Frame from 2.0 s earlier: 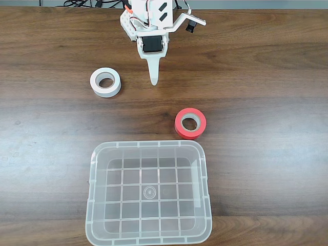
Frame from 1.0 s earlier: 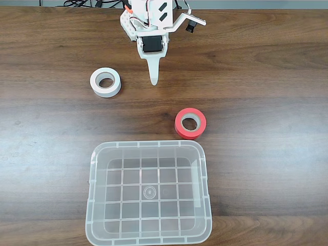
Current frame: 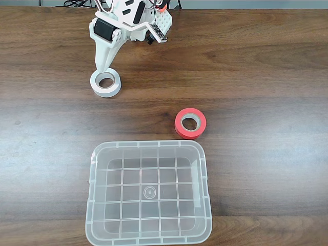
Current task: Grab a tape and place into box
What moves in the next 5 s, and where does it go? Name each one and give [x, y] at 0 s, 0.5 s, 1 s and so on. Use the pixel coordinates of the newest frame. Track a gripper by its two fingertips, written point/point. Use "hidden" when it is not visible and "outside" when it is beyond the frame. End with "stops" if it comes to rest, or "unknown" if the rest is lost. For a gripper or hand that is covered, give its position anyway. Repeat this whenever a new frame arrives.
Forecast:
white tape roll: [106, 83] [106, 83] [106, 83] [106, 83] [106, 83] [106, 83] [108, 82] [105, 75] [116, 83] [139, 143] [146, 179]
gripper: [100, 74]/[100, 74] [102, 63]/[102, 63] [91, 73]/[91, 73] [97, 80]/[94, 86] [104, 87]/[99, 102] [106, 92]/[102, 104] [106, 91]/[105, 94] [100, 82]/[99, 85] [116, 84]/[116, 86] [141, 154]/[141, 158] [150, 188]/[150, 191]

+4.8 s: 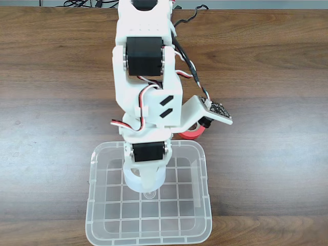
white tape roll: [145, 175] [149, 185] [151, 200] [151, 203] stops
gripper: [145, 183]/[146, 186] [150, 189]/[151, 193] [150, 191]/[154, 212] [150, 168]/[152, 179] [148, 102]/[148, 103] [147, 34]/[147, 34] [155, 74]/[155, 75] [155, 87]/[155, 87] stops

